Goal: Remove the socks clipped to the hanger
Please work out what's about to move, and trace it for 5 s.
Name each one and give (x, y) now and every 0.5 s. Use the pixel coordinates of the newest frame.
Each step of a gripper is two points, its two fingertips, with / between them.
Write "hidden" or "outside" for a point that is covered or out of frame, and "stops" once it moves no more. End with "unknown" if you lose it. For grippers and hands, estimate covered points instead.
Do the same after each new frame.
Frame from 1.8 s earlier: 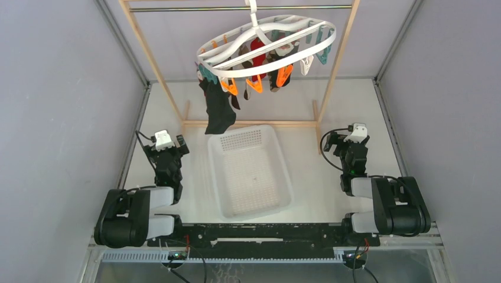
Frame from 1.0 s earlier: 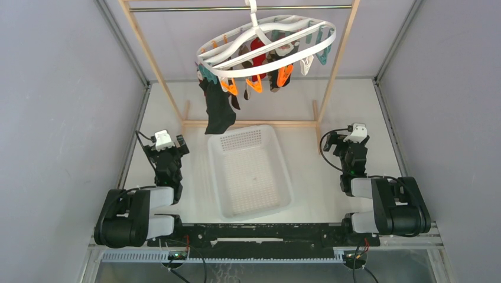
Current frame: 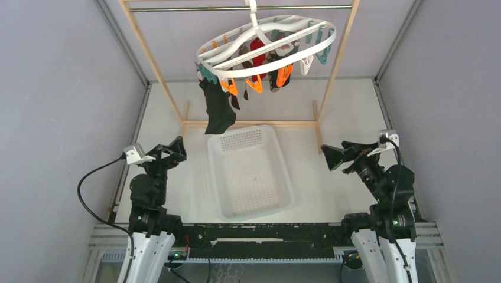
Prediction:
black sock: (218, 107) (218, 107) (218, 107) (218, 107) (218, 107) (218, 107) (218, 107) (217, 109) (222, 112) (239, 113) (262, 113)
tan and brown striped sock: (245, 72) (245, 72) (245, 72) (245, 72) (245, 72) (245, 72) (245, 72) (245, 72) (245, 72) (245, 71) (237, 81)
robot's left gripper: (161, 144)/(179, 136) (184, 151)/(198, 149) (201, 155)/(212, 153) (195, 152)/(208, 148) (194, 157)/(207, 151) (191, 163)/(205, 157) stops
robot's right gripper: (323, 145)/(341, 142) (308, 171)/(319, 165) (307, 176)/(318, 176) (294, 164)/(306, 164) (259, 144)/(273, 140) (232, 126)/(242, 123) (223, 126)/(231, 125) (219, 126)/(222, 125) (226, 138)/(226, 138) (247, 141)/(247, 141) (273, 136)/(273, 136)

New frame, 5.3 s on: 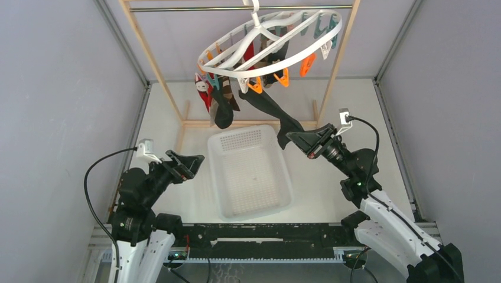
black sock: (276, 113) (284, 106) (295, 103) (299, 99) (303, 95) (308, 92) (308, 91) (307, 90) (306, 89) (303, 95) (287, 108)
tan and brown striped sock: (231, 92) (221, 91) (215, 91) (209, 94) (207, 103) (206, 114) (207, 114) (207, 114) (208, 113) (207, 116) (205, 121)
dark brown sock with striped cuff: (227, 91) (223, 88) (218, 85) (208, 87) (201, 93) (197, 99) stops
cream sock with brown toe and heel: hidden hidden (224, 69) (215, 72) (206, 78) (198, 84) (198, 82) (199, 80) stops
robot's left gripper: (187, 160)/(202, 156) (187, 152)/(202, 148) (196, 145)/(212, 141) (188, 133)/(207, 127) (184, 124)/(204, 118) (181, 130)/(201, 123) (192, 128)/(212, 122) (200, 122)/(212, 120) (210, 117)/(210, 117) (209, 114)/(209, 114) (208, 120)/(208, 120)
robot's right gripper: (288, 132)/(288, 132) (301, 122)/(301, 122) (313, 114)/(313, 114) (312, 108)/(312, 108) (313, 103)/(313, 103) (315, 97)/(315, 97) (316, 93)/(316, 93) (315, 92)/(315, 92) (314, 92)/(314, 92) (315, 96)/(314, 96) (312, 107)/(311, 111)

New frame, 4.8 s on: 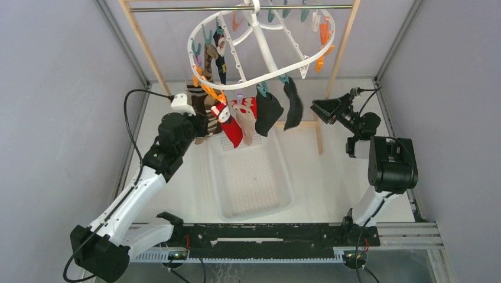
black sock: (294, 105) (270, 114) (262, 121) (263, 118) (272, 107) (271, 107) (270, 107) (274, 105) (285, 98) (292, 93) (292, 91)
tan and brown striped sock: (205, 119) (205, 127) (212, 130) (217, 133) (217, 133) (218, 134) (223, 136) (237, 133) (257, 125) (274, 118) (281, 117)
dark brown sock with striped cuff: (196, 100) (199, 94) (200, 93) (200, 93) (199, 95) (199, 95) (201, 96) (205, 103) (209, 110) (211, 112) (212, 113)
cream sock with brown toe and heel: (200, 81) (209, 74) (211, 73) (211, 72) (209, 73) (209, 73) (209, 73) (210, 76) stops
robot's left gripper: (208, 117)/(208, 117) (206, 126)/(206, 126) (208, 133)/(208, 133) (216, 138)/(216, 138) (221, 139)/(221, 139) (223, 140)/(223, 140) (204, 139)/(225, 141) (193, 142)/(215, 143) (192, 144)/(214, 144) (191, 144)/(214, 144) (183, 141)/(206, 139)
robot's right gripper: (315, 100)/(313, 105) (291, 134)/(296, 133) (275, 179)/(281, 174) (247, 177)/(257, 170) (227, 161)/(237, 154) (227, 164)/(231, 161) (230, 161)/(230, 161) (248, 154)/(248, 154) (277, 135)/(277, 135) (300, 122)/(300, 122) (304, 117)/(304, 117)

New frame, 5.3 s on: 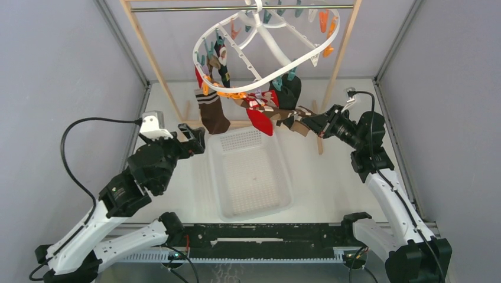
white oval clip hanger: (265, 48) (265, 48) (265, 48) (265, 48) (265, 48) (264, 47) (263, 47) (262, 47) (259, 46) (256, 45) (251, 44)
black sock: (291, 91) (292, 92) (293, 92) (294, 91) (294, 91) (296, 90) (298, 88) (299, 86) (301, 83) (303, 78) (304, 71)
tan and brown striped sock: (280, 117) (280, 119) (281, 119) (282, 120) (282, 120) (284, 118) (286, 115) (288, 113) (290, 111) (294, 107) (299, 101)
dark brown sock with striped cuff: (212, 113) (212, 113) (213, 113) (214, 114) (215, 120) (223, 124) (234, 126) (245, 128) (263, 123) (282, 117) (295, 111)
cream sock with brown toe and heel: (213, 75) (213, 75) (213, 75) (213, 75) (213, 76) (213, 80) (213, 85) (213, 90) (214, 98) (220, 107) (232, 121)
robot's left gripper: (178, 132)/(203, 128) (188, 118)/(212, 116) (196, 114)/(218, 113) (208, 118)/(213, 118) (210, 121)/(210, 121) (212, 122)/(212, 122) (221, 124)/(221, 124) (238, 122)/(238, 122) (262, 115)/(262, 115) (286, 106)/(286, 106) (297, 100)/(297, 100)
robot's right gripper: (303, 118)/(303, 118) (302, 122)/(302, 122) (304, 123)/(304, 123) (304, 124)/(304, 124) (304, 126)/(304, 126) (306, 124)/(306, 124) (310, 119)/(310, 119) (310, 112)/(310, 112) (310, 112)/(310, 112) (310, 105)/(310, 105) (314, 94)/(314, 94)

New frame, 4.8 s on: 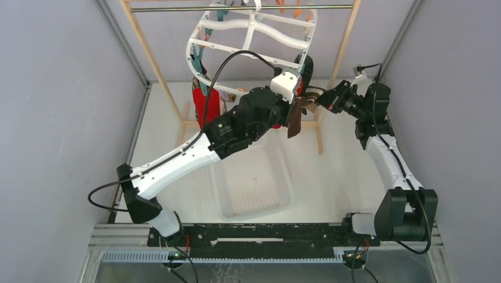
tan and brown striped sock: (297, 102) (304, 99) (305, 100) (302, 103) (301, 106) (303, 107) (306, 109) (305, 119) (291, 132) (266, 123) (265, 126)
dark brown sock with striped cuff: (291, 113) (304, 109) (268, 122) (237, 125) (243, 126) (243, 128) (255, 128) (250, 128) (248, 126) (243, 125) (243, 125)
cream sock with brown toe and heel: (229, 114) (239, 137) (233, 126) (226, 119) (228, 127) (230, 127) (238, 131) (235, 131) (233, 126) (228, 124) (229, 124)
robot's left gripper: (294, 102)/(294, 102) (305, 95)/(305, 95) (280, 106)/(300, 118) (231, 125)/(257, 136) (189, 136)/(216, 139) (203, 136)/(227, 139) (219, 134)/(237, 138) (225, 137)/(241, 140) (219, 135)/(237, 139) (217, 136)/(235, 140) (219, 136)/(232, 139)
robot's right gripper: (312, 96)/(312, 96) (316, 95)/(316, 95) (318, 94)/(318, 94) (317, 96)/(317, 96) (318, 99)/(318, 99) (318, 102)/(318, 102) (319, 103)/(319, 104) (321, 115)/(327, 117) (317, 137)/(332, 142) (311, 141)/(325, 144) (281, 176)/(294, 169)

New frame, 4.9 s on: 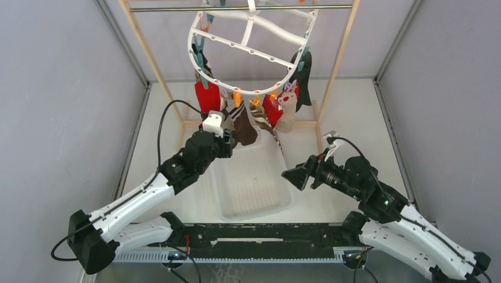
dark brown sock with striped cuff: (243, 125) (244, 126) (245, 127) (246, 127) (247, 126) (249, 126) (251, 126) (250, 126) (248, 126) (249, 127) (254, 128)
cream sock with brown toe and heel: (229, 124) (230, 125) (231, 127) (230, 132) (229, 136) (230, 140) (232, 139) (232, 142) (231, 147) (233, 151) (233, 156)
robot's left gripper: (219, 137)/(232, 139) (217, 133)/(233, 137) (220, 132)/(229, 134) (227, 126)/(228, 126) (226, 133)/(226, 133) (227, 132)/(227, 132) (230, 131)/(230, 131) (233, 133)/(233, 133) (224, 129)/(231, 131) (206, 124)/(228, 128) (198, 118)/(220, 121)
robot's right gripper: (282, 173)/(295, 167) (260, 188)/(275, 180) (257, 186)/(271, 179) (256, 185)/(264, 181) (246, 181)/(250, 178) (230, 168)/(248, 159) (231, 158)/(246, 149) (230, 163)/(237, 156) (233, 166)/(233, 166) (235, 174)/(235, 174) (235, 182)/(235, 182)

